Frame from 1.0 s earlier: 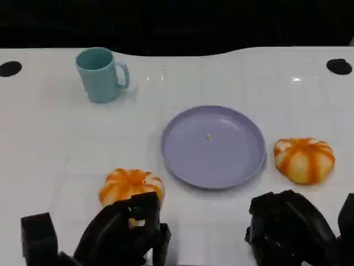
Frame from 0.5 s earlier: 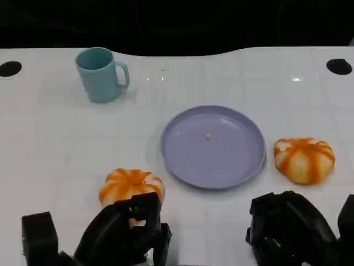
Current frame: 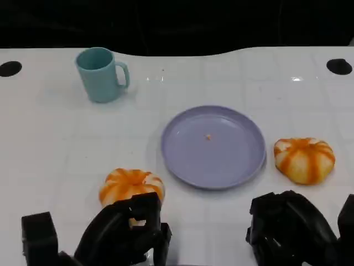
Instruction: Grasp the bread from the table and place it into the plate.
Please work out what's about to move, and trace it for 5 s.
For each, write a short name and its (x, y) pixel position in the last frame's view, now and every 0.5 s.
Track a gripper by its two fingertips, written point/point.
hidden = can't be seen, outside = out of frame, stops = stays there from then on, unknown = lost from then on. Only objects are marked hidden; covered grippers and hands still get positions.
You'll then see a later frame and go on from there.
orange-striped bread bun: (132, 196) (132, 196) (132, 196) (132, 196) (132, 196) (132, 196) (132, 196) (131, 193) (131, 189) (131, 186) (125, 165)
left gripper: (168, 233)/(159, 265) (165, 224)/(159, 262) (158, 229)/(173, 197) (150, 234)/(165, 164) (137, 234)/(158, 159) (131, 228)/(157, 160) (136, 227)/(157, 168) (137, 222)/(155, 172) (139, 215)/(153, 174) (141, 208)/(150, 176) (136, 189)/(143, 157)

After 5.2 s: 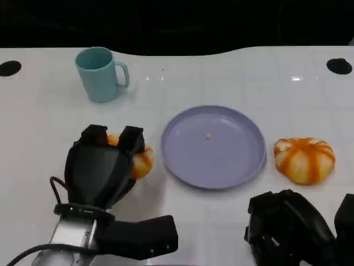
orange-striped bread bun: (123, 157) (144, 138) (173, 125) (197, 127) (203, 139) (204, 155) (206, 160) stops
left gripper: (133, 182)/(141, 150) (154, 163)/(162, 132) (182, 151)/(191, 120) (206, 153)/(215, 122) (210, 161)/(226, 117) (210, 169)/(229, 108) (213, 175)/(227, 116) (208, 186)/(211, 149) (196, 201)/(193, 194) (185, 218)/(179, 238) (179, 228)/(171, 264)
right gripper: (247, 234)/(262, 265) (247, 235)/(261, 265) (247, 237)/(261, 265) (246, 239)/(260, 265) (246, 239)/(260, 265) (246, 239)/(260, 265) (246, 239)/(260, 265) (246, 238)/(260, 265) (246, 239)/(260, 265) (247, 241)/(260, 265) (247, 242)/(261, 265)

